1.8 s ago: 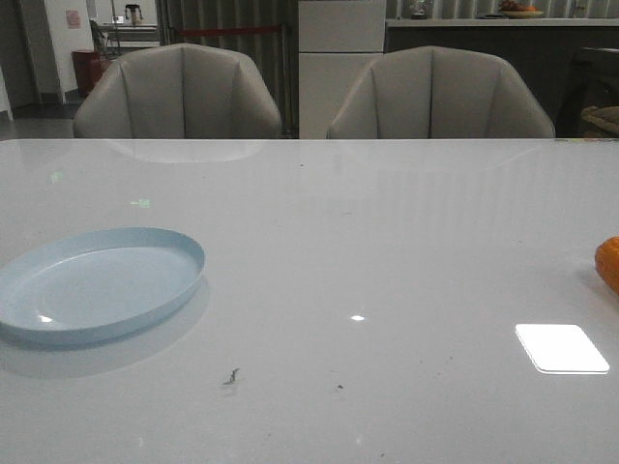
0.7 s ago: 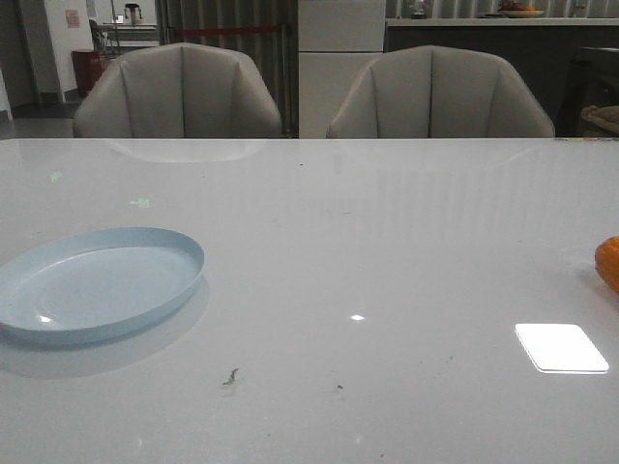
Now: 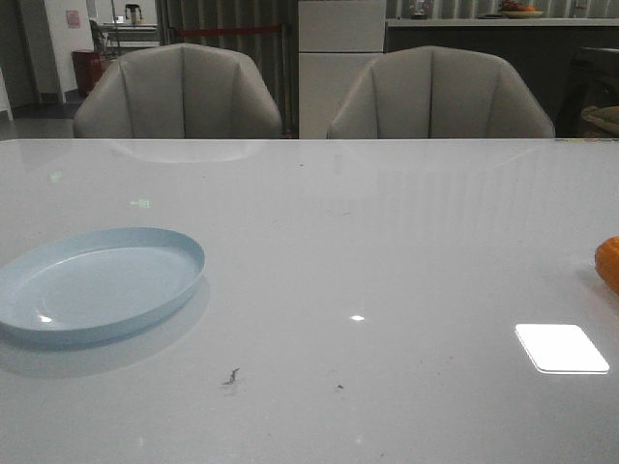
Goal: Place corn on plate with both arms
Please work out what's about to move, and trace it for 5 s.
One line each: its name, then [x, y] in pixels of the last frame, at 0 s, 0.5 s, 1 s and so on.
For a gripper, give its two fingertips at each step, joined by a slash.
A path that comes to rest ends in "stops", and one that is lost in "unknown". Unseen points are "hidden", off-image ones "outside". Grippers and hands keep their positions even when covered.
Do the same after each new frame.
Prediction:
light blue plate: [99, 285] [99, 285] [99, 285] [99, 285] [117, 267] [164, 220] [212, 173] [265, 199] [321, 281] [335, 302] [335, 302]
robot's left gripper: outside outside outside outside/[29, 208] [2, 288]/[47, 285] [17, 284]/[32, 283] [97, 170]/[107, 167] [213, 162]/[224, 159] [245, 274]/[257, 271] [238, 201]/[276, 198] outside

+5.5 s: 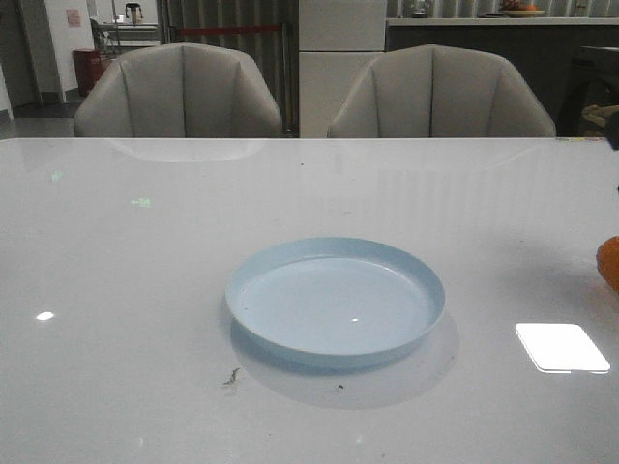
orange corn cob: [610, 264] [610, 264] [611, 254] [495, 247] [374, 257] [356, 285] stops
robot's right gripper: outside outside [608, 266]/outside [423, 195]/[466, 183] [306, 262]/[348, 241] [294, 279]/[345, 255] [356, 40]/[417, 30] outside outside outside outside

